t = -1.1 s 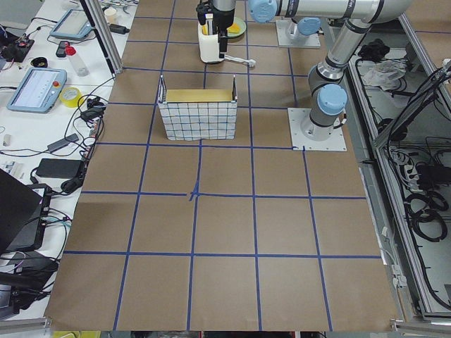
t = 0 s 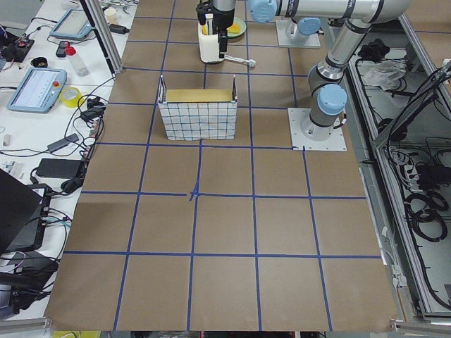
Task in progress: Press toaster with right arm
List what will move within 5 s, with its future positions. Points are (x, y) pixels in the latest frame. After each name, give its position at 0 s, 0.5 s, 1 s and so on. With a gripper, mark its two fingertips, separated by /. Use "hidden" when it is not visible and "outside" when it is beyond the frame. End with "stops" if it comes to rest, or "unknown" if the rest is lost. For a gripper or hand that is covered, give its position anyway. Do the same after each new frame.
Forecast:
left gripper: outside outside outside outside (209, 15)/(211, 15) (209, 17)/(210, 17) (209, 19)/(210, 19) (209, 21)/(210, 21) (209, 24)/(210, 24) (209, 26)/(210, 26) (209, 31)/(210, 31)

